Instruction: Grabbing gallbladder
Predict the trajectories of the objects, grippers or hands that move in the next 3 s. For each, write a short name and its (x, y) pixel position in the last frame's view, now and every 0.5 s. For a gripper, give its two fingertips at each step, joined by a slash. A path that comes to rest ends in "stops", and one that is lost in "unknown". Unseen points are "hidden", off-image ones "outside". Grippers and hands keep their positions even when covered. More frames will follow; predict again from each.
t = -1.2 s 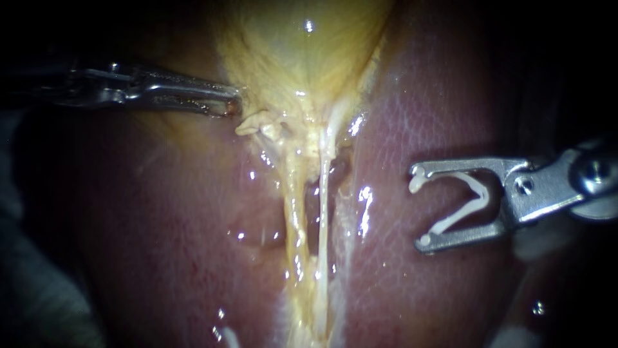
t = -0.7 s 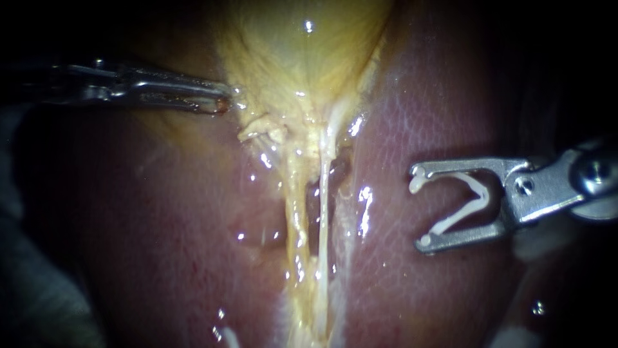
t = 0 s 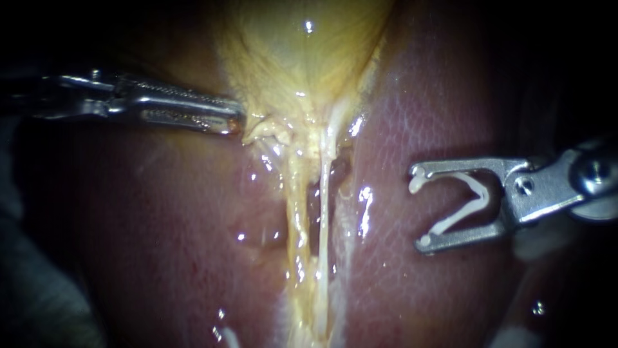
yellow-green gallbladder: (303, 60) (303, 60) (303, 60) (304, 60) (307, 60) (301, 56) (294, 50)
left gripper: (244, 113)/(241, 128) (235, 75)/(237, 154) (263, 93)/(265, 160) (288, 110)/(289, 160) (294, 124)/(291, 140) (281, 114)/(277, 128) (260, 95)/(255, 109)

